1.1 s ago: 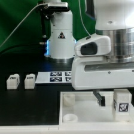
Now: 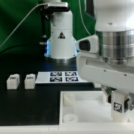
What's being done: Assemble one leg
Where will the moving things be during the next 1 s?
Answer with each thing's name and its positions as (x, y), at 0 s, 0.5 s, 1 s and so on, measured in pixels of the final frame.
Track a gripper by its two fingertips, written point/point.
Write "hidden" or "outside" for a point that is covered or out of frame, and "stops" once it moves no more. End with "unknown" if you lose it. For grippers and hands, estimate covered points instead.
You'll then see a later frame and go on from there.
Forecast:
white square tabletop: (96, 108) (96, 105) (96, 107)
gripper: (116, 102)/(126, 108) (122, 100)/(124, 108) (122, 97)/(124, 111)

